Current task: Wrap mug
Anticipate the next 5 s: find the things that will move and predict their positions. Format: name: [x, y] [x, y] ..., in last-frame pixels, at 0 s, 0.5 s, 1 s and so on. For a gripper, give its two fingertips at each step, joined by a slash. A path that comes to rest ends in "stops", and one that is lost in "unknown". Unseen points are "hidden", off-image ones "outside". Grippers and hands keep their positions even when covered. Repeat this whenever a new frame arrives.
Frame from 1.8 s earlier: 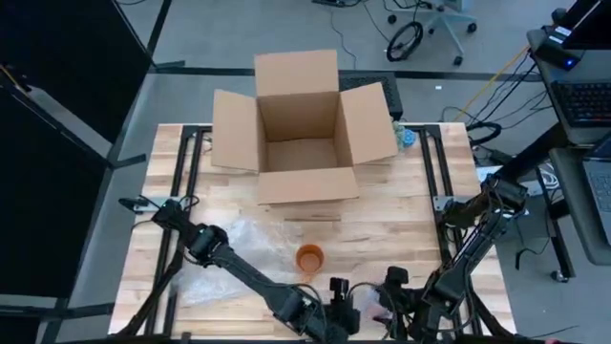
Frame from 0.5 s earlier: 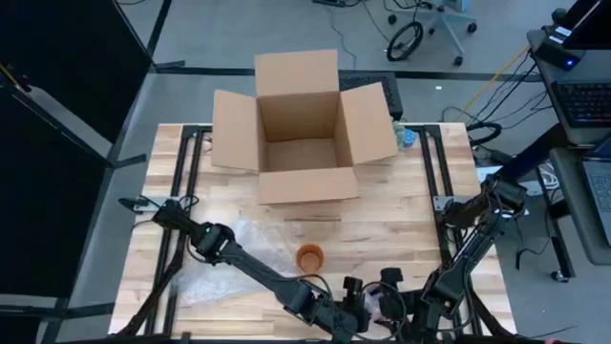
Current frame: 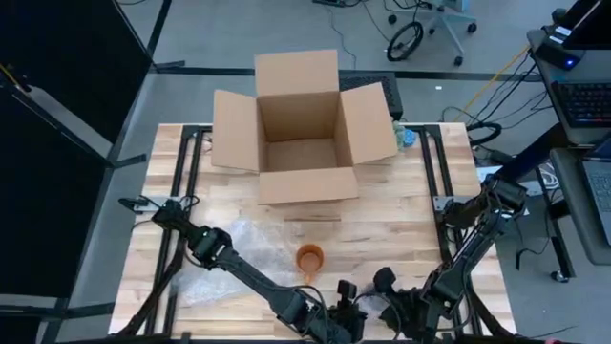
bubble-wrapped pink mug: [365, 304] [363, 297] [362, 294] [362, 294] [362, 295] [361, 295] [361, 295] [357, 309] [352, 284] [316, 113] [293, 106]
left gripper: [364, 309]/[366, 313] [362, 305]/[365, 309] [362, 305]/[365, 309] [364, 301]/[367, 305] [363, 298]/[366, 304] [359, 296]/[363, 304] [355, 294]/[361, 305] [340, 302]/[347, 312] [288, 265]/[291, 269] [256, 186]/[257, 192] [259, 187]/[260, 192]
right gripper: [368, 293]/[379, 318] [364, 283]/[373, 307] [376, 275]/[379, 296] [382, 260]/[384, 288] [383, 259]/[385, 285] [383, 268]/[384, 286] [382, 277]/[383, 287] [388, 290]/[389, 296] [384, 268]/[385, 275] [353, 124]/[354, 132] [313, 108]/[314, 115]

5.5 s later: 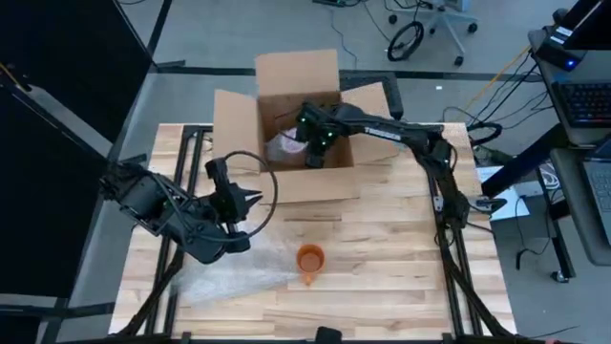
clear bubble wrap sheet: [236, 262] [236, 262] [236, 262] [236, 262] [236, 262] [236, 262] [236, 262] [239, 264] [248, 271] stops
left gripper: [261, 192]/[263, 197] [261, 192]/[263, 197] [261, 192]/[263, 197] [259, 200]/[261, 205] [252, 216]/[257, 223] [241, 226]/[253, 238] [234, 234]/[249, 249] [240, 235]/[250, 244] [242, 252]/[247, 255] [240, 257]/[244, 260] [238, 262]/[242, 265]
right gripper: [292, 136]/[293, 142] [289, 143]/[290, 150] [291, 133]/[290, 151] [327, 130]/[327, 157] [362, 177]/[361, 201] [356, 226]/[355, 250] [352, 265]/[350, 288] [350, 265]/[348, 287] [342, 269]/[342, 290] [326, 260]/[331, 276] [315, 252]/[323, 263]

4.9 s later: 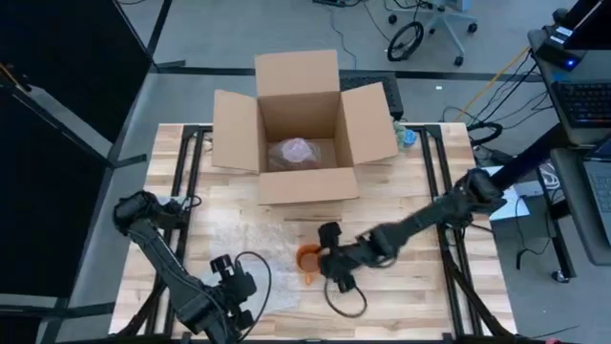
clear bubble wrap sheet: [249, 271] [249, 271] [249, 271] [250, 271] [250, 271] [250, 271] [250, 271] [252, 271] [274, 270] [295, 273] [295, 281]
orange mug: [309, 261] [320, 257] [335, 255] hidden hidden hidden hidden [397, 227] stops
left gripper: [238, 262]/[242, 265] [238, 262]/[242, 265] [239, 261]/[243, 264] [244, 263]/[248, 266] [246, 262]/[250, 265] [246, 263]/[250, 266] [244, 265]/[248, 268] [243, 268]/[246, 270] [248, 272]/[252, 275] [264, 262]/[267, 265] [260, 283]/[264, 286]
right gripper: [313, 252]/[322, 265] [324, 253]/[328, 258] [339, 252]/[344, 257] [378, 242]/[383, 246] [388, 236]/[394, 241] [376, 234]/[382, 240] [331, 237]/[334, 243] [296, 239]/[297, 245] [330, 243]/[332, 247] [352, 258]/[355, 262] [349, 256]/[350, 267]

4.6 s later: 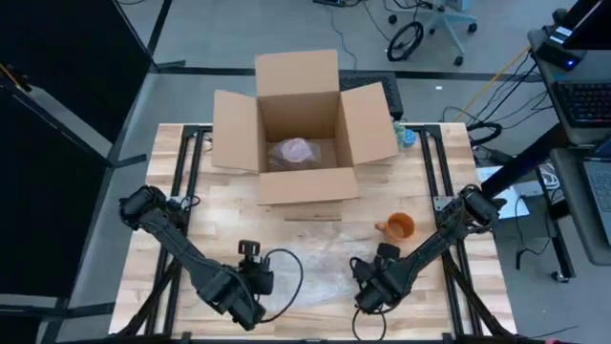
clear bubble wrap sheet: [299, 273] [294, 283] [289, 293] [299, 293] [304, 286] [304, 282] [302, 283] [302, 284] [300, 282] [297, 278] [296, 278]
left gripper: [267, 259]/[270, 263] [259, 288]/[262, 292] [250, 318]/[254, 321] [243, 315]/[247, 318] [238, 293]/[242, 296] [232, 281]/[237, 284] [229, 267]/[240, 275] [230, 253]/[248, 267] [236, 246]/[254, 261] [247, 225]/[265, 242] [245, 225]/[263, 242]
right gripper: [356, 262]/[359, 266] [347, 255]/[348, 268] [338, 248]/[337, 270] [330, 244]/[333, 258] [337, 246]/[342, 252] [345, 248]/[348, 252] [341, 247]/[345, 252] [336, 238]/[347, 257] [328, 241]/[339, 257] [335, 245]/[346, 260] [370, 230]/[381, 246]

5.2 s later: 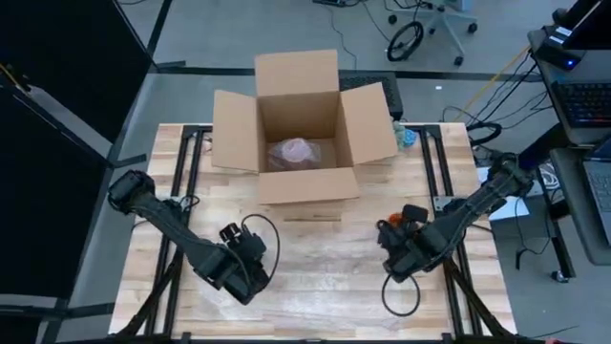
clear bubble wrap sheet: [296, 278] [296, 278] [296, 278] [296, 278] [296, 278] [296, 278] [296, 278] [296, 278] [301, 278] [310, 279] [319, 279]
orange mug: [397, 227] [399, 227] [401, 227] [378, 240] [351, 250] [325, 260] [315, 264] [315, 264] [321, 265] [330, 266] [339, 268]
left gripper: [243, 226]/[262, 243] [244, 225]/[262, 243] [244, 225]/[262, 243] [244, 225]/[263, 243] [243, 227]/[261, 245] [242, 229]/[260, 247] [243, 231]/[261, 248] [246, 232]/[262, 249] [248, 233]/[264, 251] [252, 233]/[267, 252] [255, 234]/[270, 254]
right gripper: [384, 225]/[395, 241] [389, 224]/[398, 236] [394, 223]/[400, 230] [375, 236]/[379, 242] [349, 248]/[354, 255] [322, 259]/[330, 267] [329, 264]/[340, 281] [349, 268]/[356, 286] [355, 267]/[360, 282] [362, 268]/[365, 278] [369, 268]/[371, 275]

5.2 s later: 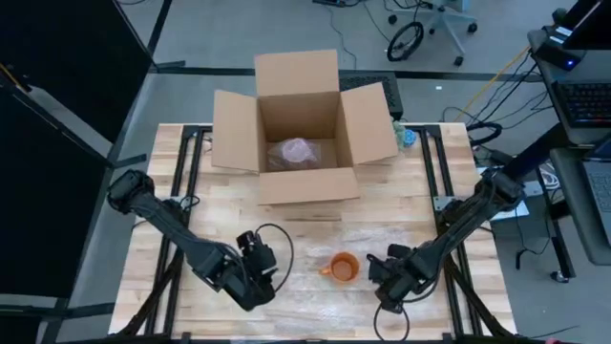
clear bubble wrap sheet: [323, 279] [328, 282] [334, 286] [350, 288] [350, 288] [350, 288] [365, 285] [378, 284] [386, 284] [389, 284] [391, 285]
orange mug: [343, 269] [348, 271] [353, 274] [368, 276] stops
left gripper: [257, 234]/[271, 255] [272, 241]/[284, 260] [286, 247]/[298, 265] [293, 241]/[305, 262] [244, 249]/[265, 267] [247, 253]/[263, 269] [290, 259]/[298, 268] [330, 265]/[333, 269] [354, 268]/[356, 272] [361, 270]/[362, 274] [365, 271]/[366, 275]
right gripper: [371, 269]/[373, 273] [377, 271]/[379, 276] [382, 273]/[384, 278] [392, 270]/[394, 281] [396, 267]/[393, 289] [392, 267]/[390, 285] [390, 268]/[388, 284] [387, 268]/[387, 282] [382, 266]/[382, 280] [374, 261]/[373, 277] [368, 258]/[368, 274]

